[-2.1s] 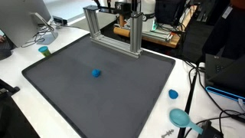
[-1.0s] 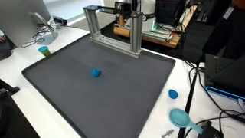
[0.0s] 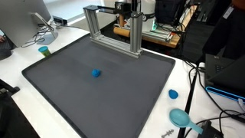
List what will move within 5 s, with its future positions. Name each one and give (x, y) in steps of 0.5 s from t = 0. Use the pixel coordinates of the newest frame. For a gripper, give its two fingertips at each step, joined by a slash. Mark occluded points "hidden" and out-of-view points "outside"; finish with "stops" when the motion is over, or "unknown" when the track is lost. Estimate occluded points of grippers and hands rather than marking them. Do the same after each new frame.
wooden roller with black grip block: (122, 21) (122, 21) (122, 21) (122, 21) (122, 21) (122, 21) (122, 21) (122, 21) (122, 20) (117, 22) (112, 23)
gripper: outside outside (112, 1)/(124, 3) (113, 4)/(123, 6) (113, 5)/(125, 7) (115, 6)/(126, 8) (116, 8)/(126, 10) (118, 9)/(125, 11) (118, 9)/(124, 10) (114, 3)/(121, 4) (104, 9)/(112, 11)

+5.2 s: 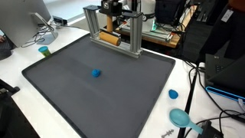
wooden roller with black grip block: (110, 24) (101, 34) (96, 43) (94, 51) (91, 57) (91, 59) (91, 60) (90, 61) (90, 62) stops
gripper: (105, 10)/(113, 12) (98, 19)/(105, 22) (88, 26)/(95, 28) (89, 39)/(95, 41) (86, 46)/(91, 49) (86, 49)/(91, 51) (85, 50)/(90, 53) (85, 51)/(90, 54) (84, 52)/(89, 55) stops

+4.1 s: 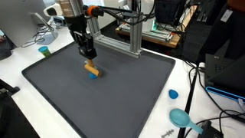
wooden roller with black grip block: (90, 62) (89, 63) (89, 63) (88, 64) (88, 65) (87, 66) (86, 67) (85, 68) (79, 70) (78, 69) (84, 65)
gripper: (84, 52)/(90, 55) (84, 52)/(89, 55) (83, 53)/(88, 56) (83, 54)/(88, 57) (82, 55)/(87, 58) (81, 55)/(86, 59) (81, 56)/(85, 59) (79, 57)/(84, 60) (75, 57)/(79, 62) (77, 54)/(83, 57) (81, 50)/(89, 52)

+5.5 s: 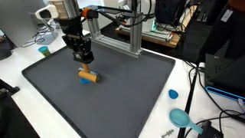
wooden roller with black grip block: (86, 67) (87, 65) (87, 64) (87, 64) (86, 64) (91, 57) (98, 46) (94, 45) (89, 44) (88, 45) (85, 52)
gripper: (79, 57)/(86, 59) (80, 56)/(86, 59) (81, 55)/(87, 57) (81, 54)/(87, 56) (83, 53)/(89, 55) (84, 47)/(93, 48) (91, 39)/(100, 38) (91, 41)/(100, 38) (80, 37)/(89, 32) (79, 38)/(87, 33) (73, 46)/(82, 41)

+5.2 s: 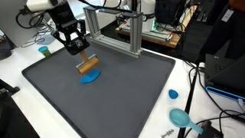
wooden roller with black grip block: (83, 56) (85, 59) (87, 62) (88, 60) (88, 56) (87, 60) (86, 64) (86, 64) (87, 65) (91, 68) (93, 67)
gripper: (75, 49)/(83, 45) (79, 54)/(87, 50) (80, 58)/(87, 53) (81, 58)/(88, 53) (81, 50)/(89, 45) (80, 53)/(87, 49) (80, 58)/(87, 54) (80, 59)/(87, 55) (80, 60)/(87, 55) (83, 62)/(90, 57) (89, 64)/(95, 58)

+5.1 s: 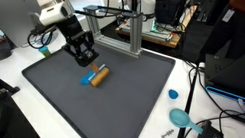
wooden roller with black grip block: (93, 67) (83, 64) (83, 66) (84, 66) (83, 65) (81, 65) (80, 64) (79, 63) (80, 64) stops
gripper: (86, 62)/(93, 56) (76, 57)/(84, 52) (76, 60)/(84, 56) (77, 61)/(84, 56) (75, 60)/(83, 56) (72, 58)/(80, 54) (71, 57)/(79, 54) (71, 55)/(81, 52) (73, 57)/(83, 55) (74, 57)/(83, 57) (74, 57)/(83, 58)

